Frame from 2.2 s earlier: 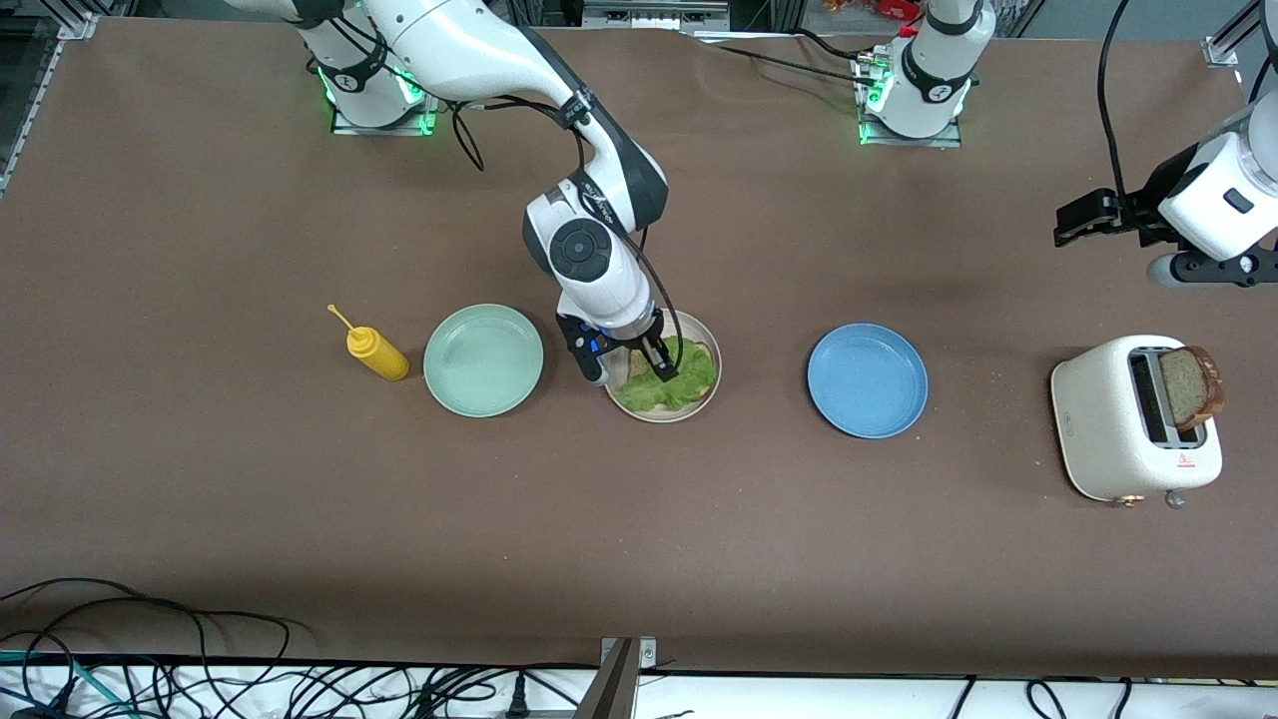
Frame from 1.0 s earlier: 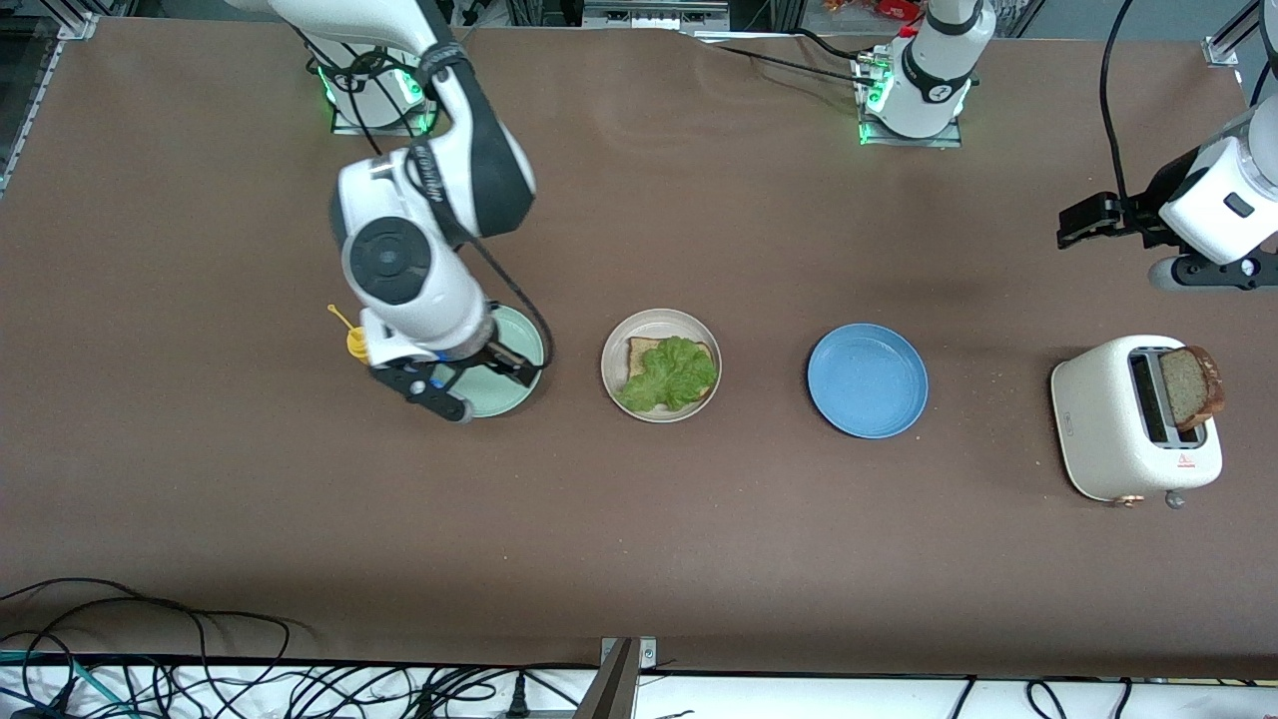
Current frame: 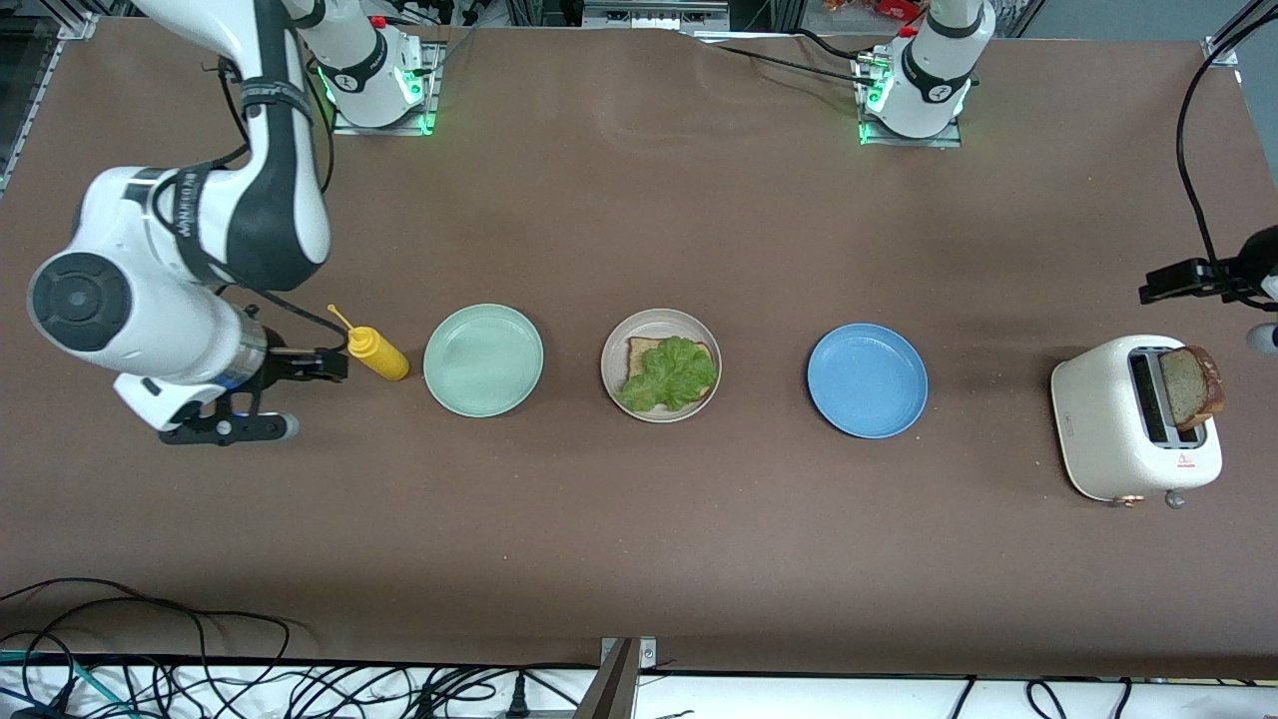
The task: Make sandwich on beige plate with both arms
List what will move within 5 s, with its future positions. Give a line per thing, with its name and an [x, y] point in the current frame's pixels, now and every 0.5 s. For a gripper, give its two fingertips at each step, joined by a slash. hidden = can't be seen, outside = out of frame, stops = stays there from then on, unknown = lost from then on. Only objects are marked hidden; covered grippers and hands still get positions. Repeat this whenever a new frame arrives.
yellow mustard bottle: [375, 352] [375, 352] [375, 352] [375, 352] [375, 352] [375, 352] [375, 352] [375, 352] [377, 352] [383, 359] [407, 368]
brown-crusted bread slice: [1188, 387] [1188, 387] [1188, 387] [1188, 387] [1188, 387] [1189, 387] [1191, 387] [1193, 388] [1206, 391] [1217, 396] [1204, 394]
robot's left gripper: [1146, 297]/[1221, 296] [1182, 327]/[1254, 327] [1187, 349]/[1257, 347] [1189, 358]/[1257, 357] [1175, 371]/[1241, 371] [1170, 378]/[1220, 378] [1186, 379]/[1194, 379] [1200, 380]/[1209, 380] [1224, 381]/[1231, 381] [1239, 379]/[1246, 380] [1252, 378]/[1260, 379]
robot's right gripper: [262, 377]/[332, 374] [198, 358]/[261, 340] [204, 361]/[243, 326] [261, 372]/[277, 320] [303, 363]/[303, 306] [328, 377]/[328, 323] [352, 379]/[352, 327] [382, 374]/[381, 324] [391, 360]/[390, 339] [395, 362]/[395, 349] [415, 376]/[415, 372]

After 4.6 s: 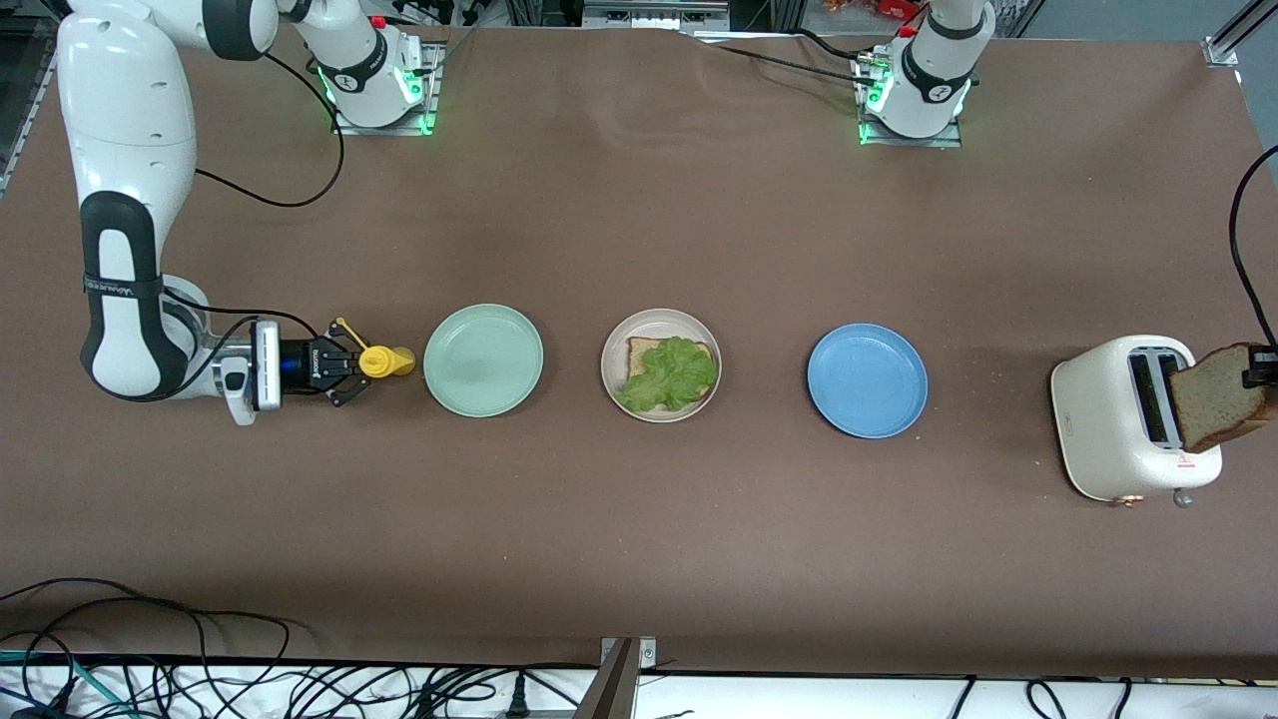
yellow mustard bottle: [385, 362] [415, 370] [465, 368] [485, 344] [530, 334] [533, 330] [499, 337] [430, 360] [414, 398] [358, 402] [335, 379]
brown-crusted bread slice: [1220, 397] [1198, 393] [1144, 389] [1105, 389] [1092, 389] [1091, 389] [1083, 389] [1060, 389] [997, 387] [899, 379] [796, 370]
robot's left gripper: [1246, 380]/[1254, 380] [1239, 376]/[1247, 378] [1165, 371]/[1171, 372] [1123, 373]/[1129, 374] [1117, 374]/[1123, 375] [1116, 374]/[1121, 376] [1109, 375]/[1114, 377] [1087, 376]/[1092, 378] [1025, 374]/[1029, 376] [912, 366]/[915, 368] [821, 358]/[824, 359]
robot's right gripper: [400, 364]/[400, 358] [422, 377]/[422, 372] [468, 369]/[469, 364] [509, 358]/[510, 353] [538, 349]/[539, 345] [540, 344]/[541, 340] [507, 353]/[508, 349] [440, 383]/[443, 378] [409, 393]/[412, 388] [369, 406]/[371, 401] [358, 384]/[359, 380]

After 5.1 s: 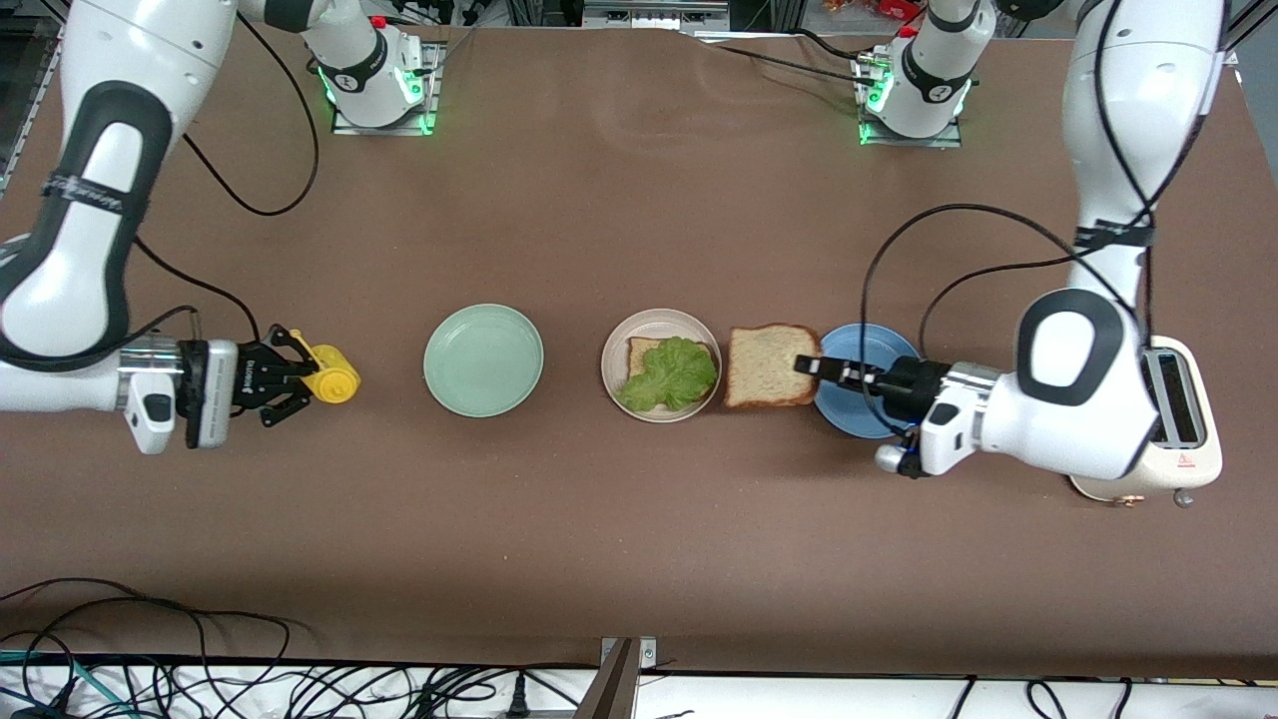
yellow mustard bottle: [329, 373] [326, 363] [347, 357] [370, 357] [377, 354] stops
brown-crusted bread slice: [771, 367] [707, 367] [673, 356] [665, 354] stops
robot's left gripper: [796, 360]/[799, 361] [726, 363]/[729, 364] [689, 351]/[692, 352] [680, 351]/[684, 352] [677, 354]/[680, 355] [672, 354]/[687, 357] [675, 362]/[702, 366] [703, 394]/[734, 396] [757, 423]/[795, 426] [835, 439]/[882, 444] [900, 433]/[956, 442]
robot's right gripper: [347, 380]/[348, 375] [342, 366]/[342, 361] [363, 362]/[363, 357] [384, 358]/[385, 353] [387, 363]/[389, 340] [351, 384]/[359, 331] [307, 381]/[314, 329] [256, 381]/[260, 326] [246, 399]/[251, 339] [245, 398]/[257, 338] [219, 373]/[243, 314]

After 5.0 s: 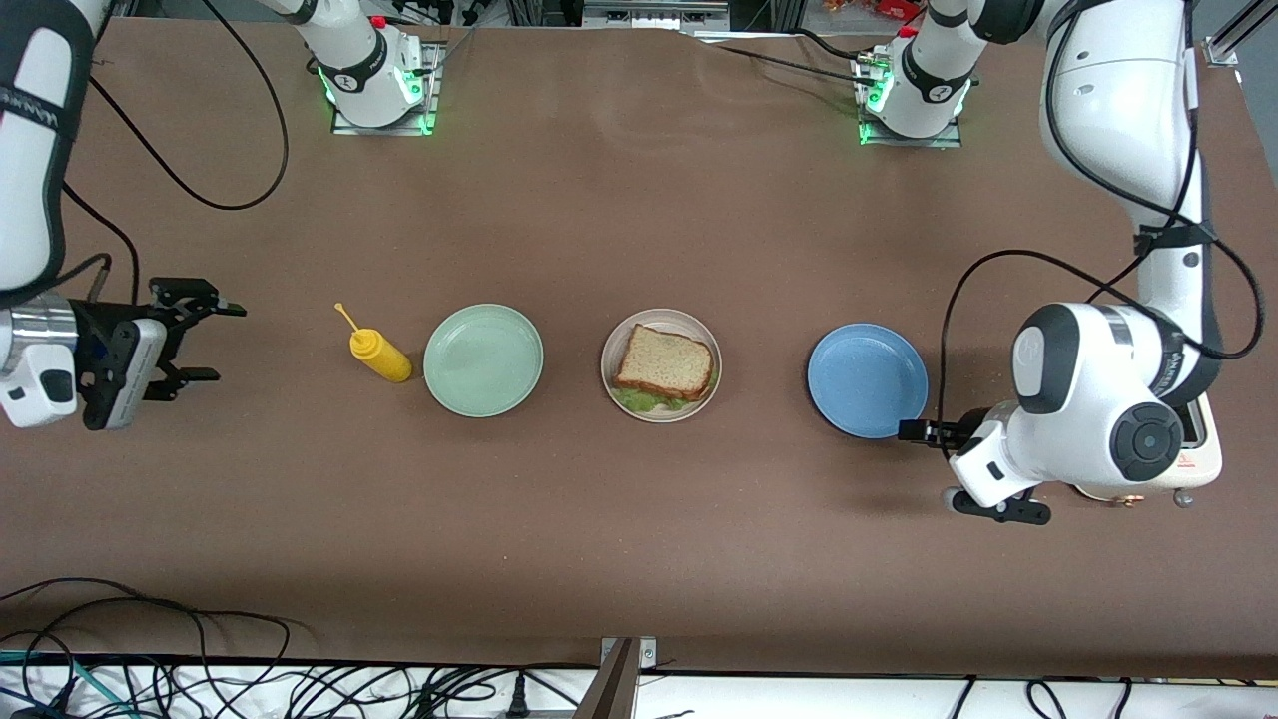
robot's left gripper: [903, 432]/[959, 442] [966, 404]/[1032, 416] [1046, 341]/[1119, 350] [1066, 267]/[1145, 277] [1077, 250]/[1160, 259] [1080, 242]/[1164, 251] [1081, 239]/[1166, 246] [1080, 239]/[1167, 247] [1077, 246]/[1162, 254] [1078, 250]/[1162, 257] [1079, 258]/[1163, 266]
robot's right gripper: [216, 371]/[241, 312] [141, 328]/[200, 280] [112, 263]/[190, 256] [95, 250]/[174, 250] [91, 240]/[168, 243] [84, 231]/[159, 237] [72, 225]/[148, 231] [69, 226]/[146, 232] [60, 229]/[138, 235] [60, 242]/[139, 247] [60, 244]/[139, 249]

